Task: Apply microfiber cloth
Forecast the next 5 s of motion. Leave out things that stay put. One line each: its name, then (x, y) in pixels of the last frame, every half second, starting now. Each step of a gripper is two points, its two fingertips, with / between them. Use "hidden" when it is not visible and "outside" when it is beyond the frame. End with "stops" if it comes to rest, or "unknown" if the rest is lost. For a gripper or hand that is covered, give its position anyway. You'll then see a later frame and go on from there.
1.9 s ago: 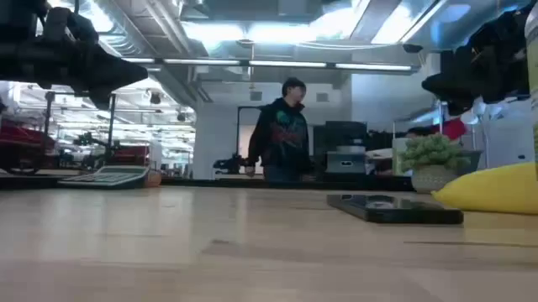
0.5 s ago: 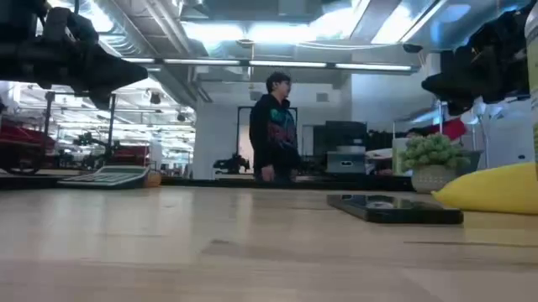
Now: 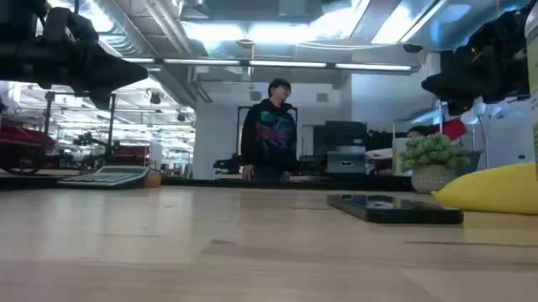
black smartphone: (393, 209) (393, 209) (393, 209) (393, 209) (393, 209) (393, 209) (393, 209) (398, 201) (403, 192) (409, 183) (407, 109)
left gripper: (148, 75)/(143, 72) (148, 75)/(143, 72) (148, 75)/(143, 72) (149, 75)/(144, 72) (157, 71)/(152, 69) (193, 107)/(187, 107) (255, 161)/(248, 162) (292, 182)/(285, 182) (322, 195)/(315, 194) (353, 207)/(345, 206) (348, 163)/(340, 163)
right gripper: (421, 85)/(426, 82) (421, 85)/(426, 82) (421, 85)/(426, 82) (424, 77)/(430, 69) (399, 81)/(402, 71) (425, 174)/(409, 143) (424, 197)/(390, 166) (410, 198)/(380, 174) (392, 193)/(372, 178) (374, 188)/(363, 183) (377, 106)/(381, 99)

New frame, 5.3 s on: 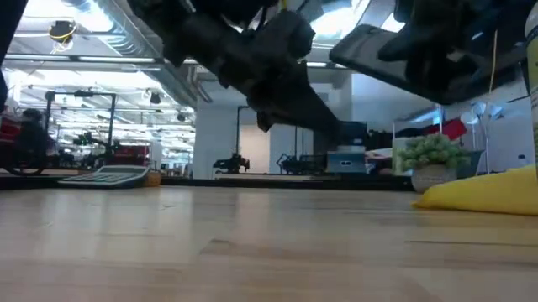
black smartphone: (407, 65) (406, 75) (405, 89) (403, 94) hidden hidden hidden hidden hidden hidden hidden
spray bottle with green label: (535, 101) (535, 101) (535, 101) (535, 101) (532, 102) (525, 105) (502, 105) (478, 105) (471, 105) stops
left gripper: (345, 137)/(338, 137) (344, 82)/(338, 81) (345, 78)/(339, 76) (333, 71)/(327, 70) (325, 77)/(319, 75) (353, 81)/(346, 77) (351, 47)/(344, 44) (349, 14)/(341, 12) (357, 5)/(350, 3) (368, 7)/(361, 4) (357, 33)/(351, 30)
right gripper: (378, 56)/(391, 49) (379, 66)/(391, 58) (378, 80)/(390, 72) (378, 86)/(390, 78) outside outside outside outside outside outside outside

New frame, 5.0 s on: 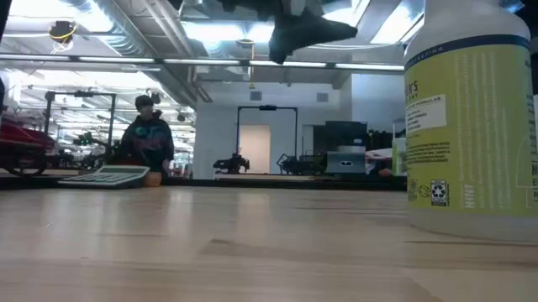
spray bottle with green label: (471, 105) (471, 105) (471, 105) (471, 105) (471, 105) (465, 105) (460, 106) (461, 106) (467, 106) (471, 106) (483, 105)
left gripper: (357, 33)/(351, 30) (352, 20)/(345, 18) (353, 2)/(345, 1) (365, 4)/(359, 2) (373, 4)/(367, 2) outside outside outside outside outside outside

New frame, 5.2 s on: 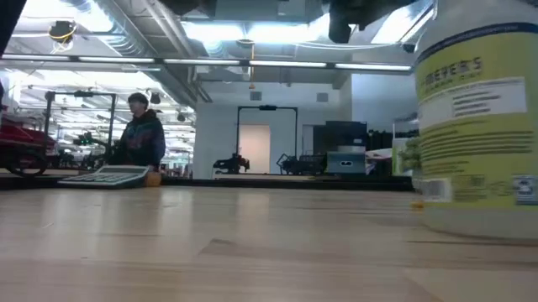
spray bottle with green label: (488, 105) (488, 105) (485, 105) (478, 105) (471, 105) (467, 106) (467, 106) (464, 104) (454, 106) (400, 105) (345, 103)

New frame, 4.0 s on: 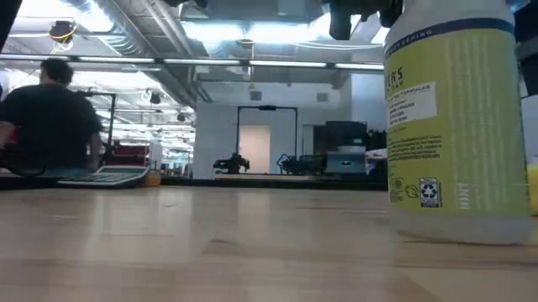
black smartphone: hidden hidden hidden (424, 7) (419, 20) (429, 45) (454, 105) (420, 140) (345, 146) (271, 153) (273, 164)
spray bottle with green label: (454, 106) (400, 105) (345, 103) (291, 102) (269, 104) (261, 104) (261, 104) (240, 104) (204, 103) (168, 102) (115, 104)
left gripper: outside outside outside (303, 8)/(318, 3) (267, 42)/(289, 13) (218, 65)/(257, 19) (190, 64)/(202, 26) (163, 74)/(152, 50) (123, 100)/(114, 85) (84, 125)/(76, 120) (90, 117)/(84, 113)
right gripper: outside outside outside outside (407, 13)/(417, 7) (412, 36)/(422, 29) (423, 97)/(434, 90) (384, 128)/(396, 123) (309, 128)/(322, 125) (234, 128)/(247, 128) (243, 148)/(257, 148)

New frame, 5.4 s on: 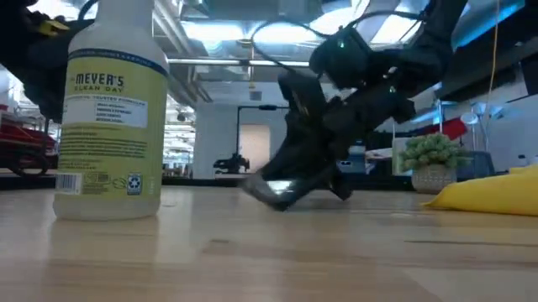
black smartphone: (290, 184) (288, 200) (288, 200) (294, 201) (303, 202) (303, 202) (303, 202) (303, 202) (322, 204) (365, 206) (387, 206)
yellow microfiber cloth: (498, 194) (498, 194) (498, 194) (498, 194) (498, 194) (497, 194) (477, 173) (388, 149) (319, 171) (347, 171) (338, 152)
left gripper: (97, 134)/(91, 131) (108, 130)/(101, 128) (188, 154)/(182, 153) (245, 177)/(239, 177) (259, 191)/(252, 190) (259, 191)/(252, 190) (259, 191)/(252, 190) (260, 191)/(253, 190) (255, 192)/(247, 191) (252, 183)/(244, 182) (262, 168)/(254, 168)
right gripper: (259, 174)/(276, 185) (283, 131)/(290, 168) (335, 119)/(340, 74) (392, 125)/(391, 65) (472, 155)/(463, 145) (536, 176)/(528, 166) (502, 155)/(496, 149) (392, 130)/(384, 123) (332, 162)/(321, 156) (358, 155)/(348, 151) (341, 126)/(335, 122)

